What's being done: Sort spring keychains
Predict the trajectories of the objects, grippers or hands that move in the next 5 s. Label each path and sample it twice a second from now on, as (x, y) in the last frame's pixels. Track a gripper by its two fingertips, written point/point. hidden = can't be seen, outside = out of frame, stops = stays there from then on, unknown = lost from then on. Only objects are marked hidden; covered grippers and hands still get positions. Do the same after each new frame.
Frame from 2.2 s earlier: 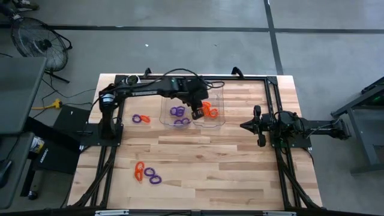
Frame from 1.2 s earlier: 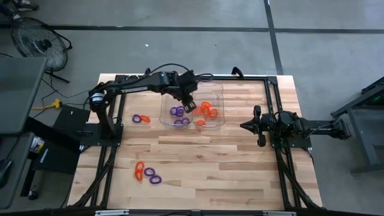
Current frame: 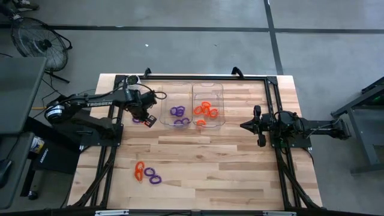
orange spring keychain: (145, 119) (145, 119) (145, 119) (145, 119) (146, 119) (148, 118) (149, 113) (156, 108) (169, 104) (186, 102) (195, 105)
robot's left gripper: (146, 118)/(146, 118) (144, 113)/(147, 116) (144, 112)/(147, 116) (144, 113)/(147, 117) (147, 116)/(147, 117) (148, 116)/(148, 116) (147, 113)/(147, 113) (154, 111)/(154, 111) (166, 102)/(166, 102) (186, 101)/(186, 101) (199, 102)/(199, 102)

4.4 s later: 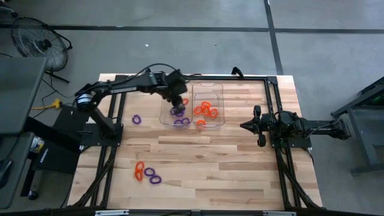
orange spring keychain: (184, 102) (193, 104) (202, 106) (203, 109) (200, 113) (197, 117) stops
robot's left gripper: (183, 101)/(183, 101) (197, 101)/(197, 101) (200, 102)/(200, 103) (202, 103)/(203, 106) (199, 98)/(201, 104) (190, 103)/(191, 104) (175, 102)/(175, 102) (152, 111)/(152, 111) (141, 118)/(141, 118) stops

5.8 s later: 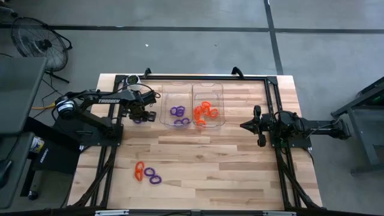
purple spring keychain: (137, 119) (140, 119) hidden (147, 108) (159, 102) (165, 98) (170, 98) (175, 104) (178, 107) stops
robot's left gripper: (141, 121)/(145, 122) (143, 121)/(143, 121) (144, 116)/(144, 116) (148, 111)/(148, 111) (161, 105)/(161, 105) (165, 101)/(165, 101) (170, 100)/(170, 100) (173, 106)/(173, 106) (176, 107)/(176, 107) (174, 104)/(176, 110) (163, 108)/(164, 112)

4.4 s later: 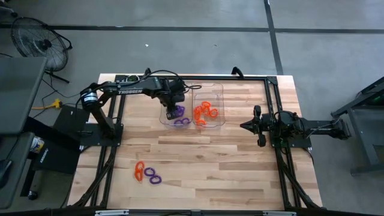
robot's left gripper: (175, 104)/(176, 110) (166, 105)/(167, 111) (151, 122)/(152, 125) (139, 137)/(140, 140) (136, 152)/(138, 154) (137, 160)/(139, 162) (138, 160)/(141, 164) (136, 159)/(141, 164) (139, 161)/(141, 164) (140, 163)/(140, 163) (139, 157)/(139, 157)

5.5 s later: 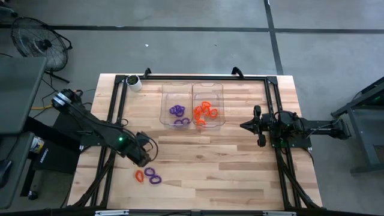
orange spring keychain: hidden hidden (176, 140) (186, 127) (198, 110) (208, 97) hidden hidden hidden (199, 98) (199, 98)
robot's left gripper: (143, 150)/(143, 150) (153, 146)/(153, 146) (175, 138)/(175, 138) (185, 127)/(185, 127) (200, 103)/(200, 103) (209, 90)/(209, 90) (207, 87)/(209, 92) (201, 91)/(204, 97) (180, 105)/(180, 106) (159, 132)/(159, 132) (140, 154)/(140, 154)

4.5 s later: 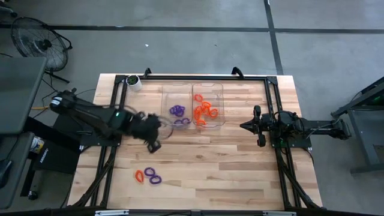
orange spring keychain: (139, 176) (139, 176) (139, 176) (139, 176) (141, 176) hidden hidden (141, 173) (141, 163) (165, 143) (190, 123)
robot's left gripper: (159, 132)/(159, 132) (140, 154)/(140, 154) (135, 168)/(135, 168) (134, 169)/(138, 174) (134, 170)/(139, 175) (136, 172)/(140, 177) (138, 173)/(139, 174) (138, 171)/(138, 171) (138, 163)/(138, 163) (157, 143)/(157, 143) (180, 115)/(180, 115)

